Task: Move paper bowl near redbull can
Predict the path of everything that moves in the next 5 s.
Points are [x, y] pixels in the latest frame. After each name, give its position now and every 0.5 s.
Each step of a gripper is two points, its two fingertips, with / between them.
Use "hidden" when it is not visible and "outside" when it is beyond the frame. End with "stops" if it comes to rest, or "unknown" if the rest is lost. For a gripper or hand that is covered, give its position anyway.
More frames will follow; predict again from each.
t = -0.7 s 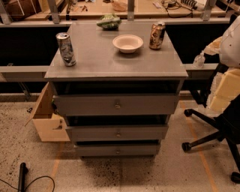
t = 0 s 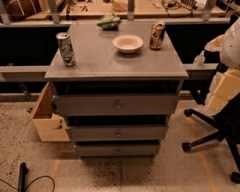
robot gripper with yellow fingers: [205, 48]/[205, 112] [193, 37]/[191, 100] [181, 26]/[177, 88] [172, 16]/[166, 78] [166, 8]/[160, 70] [158, 2]/[152, 62] [148, 3]/[142, 59] [141, 10]/[135, 57] [137, 21]/[136, 57] [134, 30]/[136, 56] [132, 37]/[134, 52]

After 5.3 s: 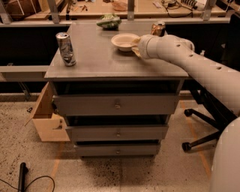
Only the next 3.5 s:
white paper bowl: [126, 42] [118, 36] [105, 35] [95, 40] [92, 51] [92, 52] [93, 53] [93, 54]
robot gripper with yellow fingers: [131, 43]/[132, 48] [124, 38]/[125, 42] [113, 37]/[114, 42] [103, 40]/[105, 46] [100, 49]/[102, 54] [104, 37]/[112, 58] [108, 26]/[121, 63] [111, 18]/[128, 66]

